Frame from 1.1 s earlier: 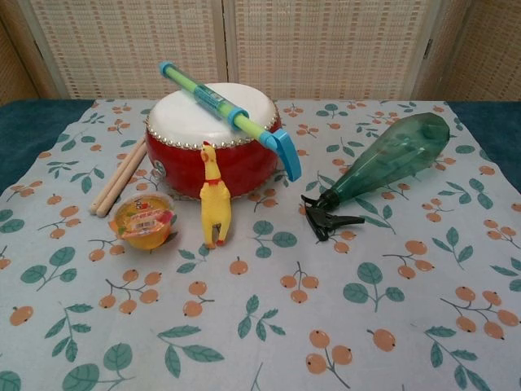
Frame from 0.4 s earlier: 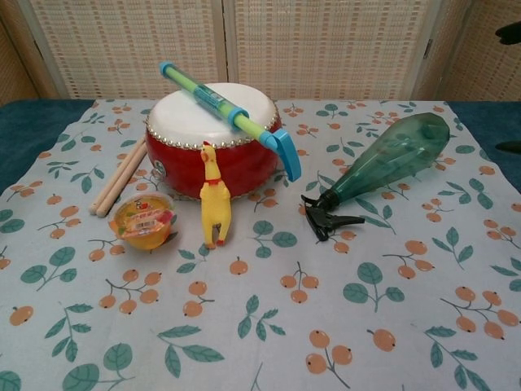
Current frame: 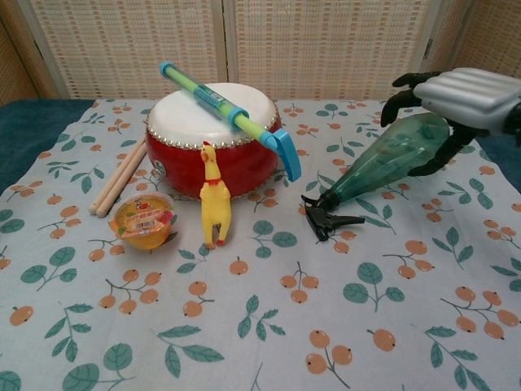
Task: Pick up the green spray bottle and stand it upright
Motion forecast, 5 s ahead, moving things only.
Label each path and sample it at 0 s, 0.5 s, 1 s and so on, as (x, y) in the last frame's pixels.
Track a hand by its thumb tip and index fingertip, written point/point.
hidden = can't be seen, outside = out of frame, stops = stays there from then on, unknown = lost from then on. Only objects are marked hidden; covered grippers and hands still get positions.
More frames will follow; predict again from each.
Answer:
green spray bottle: (384, 167) (384, 167) (384, 167) (389, 170) (386, 155) (404, 104) (424, 87) (412, 104) (414, 97) (416, 104) (407, 104)
five-fingered robot hand: (410, 173)/(383, 124) (361, 191)/(331, 152) (360, 201)/(335, 171) (360, 204)/(346, 177) (357, 184)/(348, 155) (392, 105)/(395, 62) (426, 67)/(443, 34) (417, 77)/(437, 47) (422, 57)/(446, 32) (417, 66)/(437, 37) (408, 68)/(427, 41)

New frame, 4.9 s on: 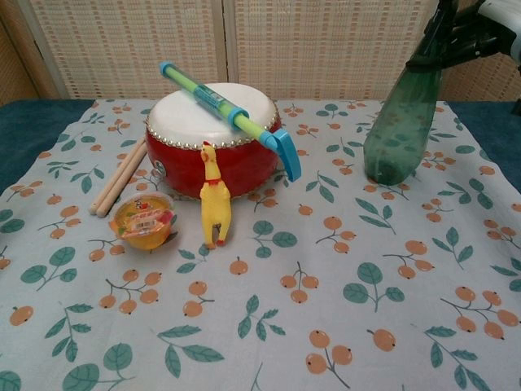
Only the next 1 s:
five-fingered robot hand: (408, 65)/(427, 37) (406, 79)/(431, 57) (409, 96)/(429, 53)

